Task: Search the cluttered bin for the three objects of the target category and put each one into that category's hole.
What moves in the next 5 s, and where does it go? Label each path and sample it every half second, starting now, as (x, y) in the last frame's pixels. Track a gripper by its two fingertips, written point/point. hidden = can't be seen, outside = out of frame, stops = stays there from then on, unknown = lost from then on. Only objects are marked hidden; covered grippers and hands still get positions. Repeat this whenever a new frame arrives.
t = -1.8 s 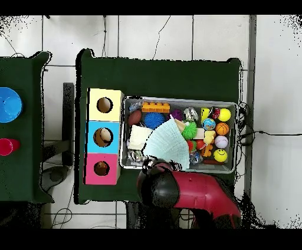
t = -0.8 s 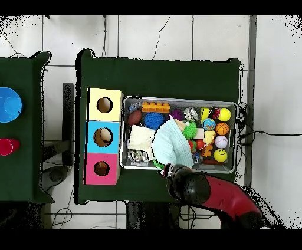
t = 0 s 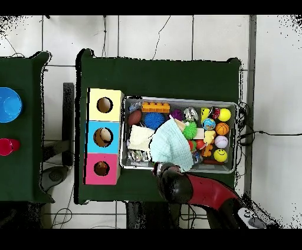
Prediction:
gripper: (164, 164)/(164, 164) (158, 165)/(165, 166) (157, 165)/(166, 166) (158, 165)/(167, 166) (161, 164)/(170, 166) (171, 166)/(180, 167) (176, 159)/(185, 161) (177, 155)/(186, 156) (182, 146)/(191, 147) (188, 143)/(197, 144) (190, 141)/(199, 142)

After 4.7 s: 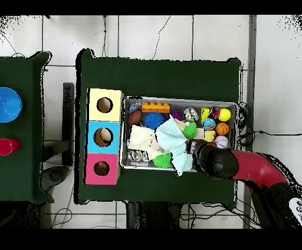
gripper: (190, 141)/(199, 143) (189, 143)/(198, 143) (188, 145)/(197, 146) (189, 143)/(198, 143) (199, 145)/(209, 146) (205, 145)/(215, 146) (200, 143)/(210, 144) (190, 138)/(199, 138) (189, 139)/(198, 139) (205, 137)/(214, 137) (208, 135)/(217, 135)

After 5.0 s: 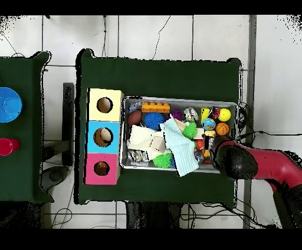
gripper: (208, 135)/(217, 135) (196, 136)/(205, 136) (190, 138)/(198, 138) (193, 138)/(202, 138) (195, 137)/(203, 137) (194, 133)/(203, 132) (196, 132)/(205, 130) (209, 131)/(218, 130) (219, 131)/(229, 131) (213, 138)/(222, 138) (210, 142)/(219, 142)

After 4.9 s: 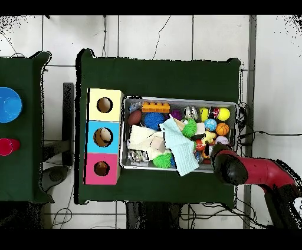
yellow plush toy: (209, 137) (209, 137) (209, 137) (208, 137) (208, 137) (207, 137) (206, 137) (203, 136) (201, 136) stops
small orange toy brick: (207, 151) (207, 151) (207, 151) (207, 151) (208, 149) (209, 144) (210, 142) (211, 140) stops
gripper: (210, 142)/(219, 142) (210, 141)/(219, 141) (209, 139)/(218, 140) (208, 139)/(216, 140) (204, 140)/(212, 141) (199, 140)/(208, 141) (199, 139)/(207, 140) (196, 138)/(203, 138) (197, 138)/(197, 138) (198, 138)/(198, 138) (200, 138)/(200, 138)

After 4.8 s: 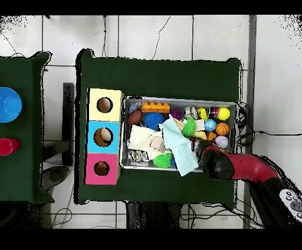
gripper: (199, 138)/(199, 138) (197, 137)/(197, 137) (187, 138)/(187, 138) (189, 137)/(189, 137) (194, 138)/(194, 138) (191, 139)/(191, 139) (189, 138)/(189, 138) (189, 137)/(189, 137) (190, 134)/(190, 134) (192, 131)/(192, 131) (192, 130)/(194, 131)

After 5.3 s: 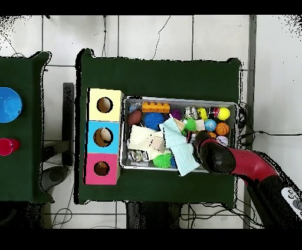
gripper: (189, 130)/(197, 131) (189, 130)/(197, 131) (194, 130)/(202, 131) (194, 136)/(203, 136) (185, 139)/(193, 139) (180, 140)/(188, 139) (184, 143)/(192, 142) (186, 142)/(194, 141) (186, 141)/(194, 140) (188, 139)/(196, 138) (189, 139)/(197, 137)

